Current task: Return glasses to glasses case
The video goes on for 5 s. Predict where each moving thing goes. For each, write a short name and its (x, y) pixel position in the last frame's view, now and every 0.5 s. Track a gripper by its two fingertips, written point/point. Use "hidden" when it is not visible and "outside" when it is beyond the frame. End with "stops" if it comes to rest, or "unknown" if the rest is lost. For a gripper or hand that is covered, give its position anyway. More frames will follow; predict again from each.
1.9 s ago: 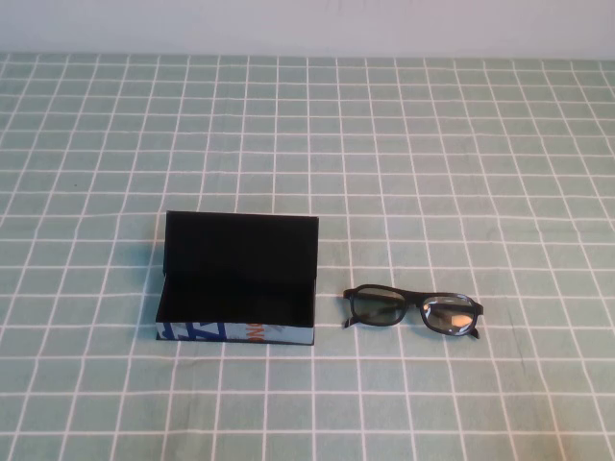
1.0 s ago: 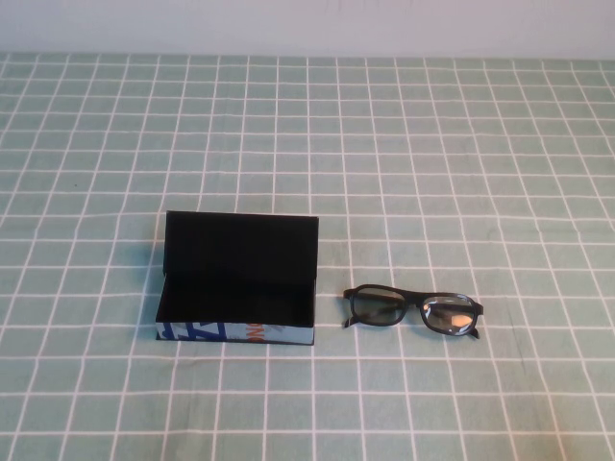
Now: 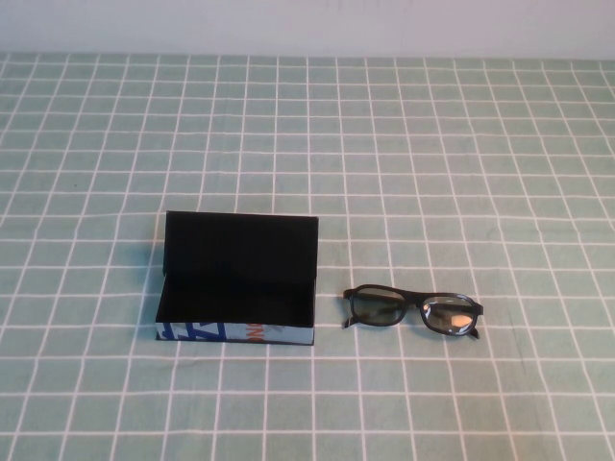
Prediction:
black-framed glasses: (413, 310) (413, 310) (413, 310) (413, 310) (413, 310) (413, 310) (413, 310) (415, 307) (392, 266) (280, 263) (244, 297)
robot's left gripper: outside outside outside outside outside (64, 219)/(64, 219) (67, 219)/(67, 219) (71, 227)/(71, 227) (76, 229)/(76, 229) (71, 222)/(72, 222) (76, 235)/(76, 235)
robot's right gripper: outside outside outside outside (506, 225)/(506, 225) (442, 266)/(442, 264) (413, 296)/(418, 272) (409, 313)/(412, 294) (390, 271)/(391, 269) (280, 245)/(280, 242) (237, 298)/(237, 295)

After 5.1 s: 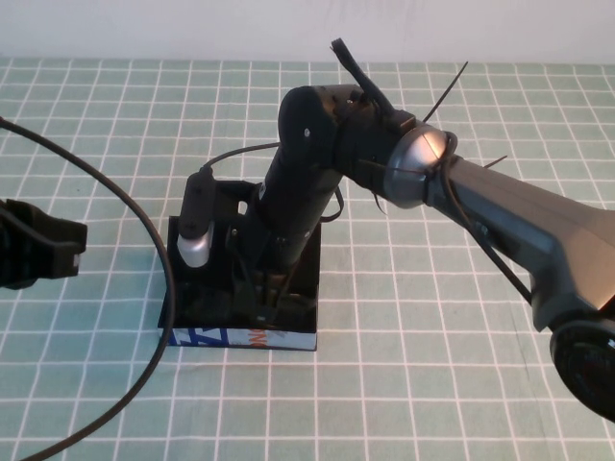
black and blue glasses case: (241, 283) (241, 283) (241, 283) (242, 287) (242, 287) (242, 287) (242, 288) (241, 289) (239, 294) (238, 301) (236, 308)
robot's left gripper: (76, 236)/(76, 236) (76, 236)/(76, 236) (79, 246)/(80, 246) (133, 316)/(133, 316) (166, 345)/(166, 345) (202, 353)/(203, 353) (211, 343)/(211, 343) (214, 350)/(215, 350) stops
robot's right gripper: (240, 298)/(240, 296) (240, 298)/(240, 294) (237, 297)/(239, 283) (242, 205)/(243, 205) (264, 166)/(264, 166) (263, 189)/(263, 189) (297, 185)/(297, 185) (287, 220)/(287, 220) (263, 225)/(263, 225) (212, 263)/(212, 263) (227, 290)/(228, 290)

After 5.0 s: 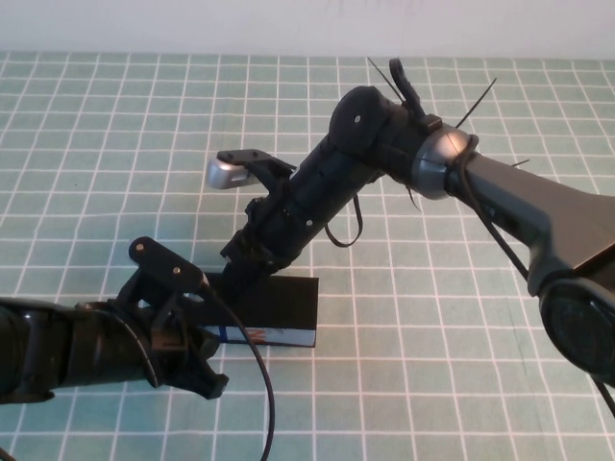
robot's left gripper: (214, 350)/(214, 350) (301, 394)/(301, 394) (135, 271)/(135, 271) (14, 129)/(14, 129) outside outside outside outside outside outside outside
robot's right gripper: (227, 290)/(228, 290) (237, 181)/(237, 181) (340, 13)/(340, 12) (611, 53)/(611, 53) outside outside outside stops

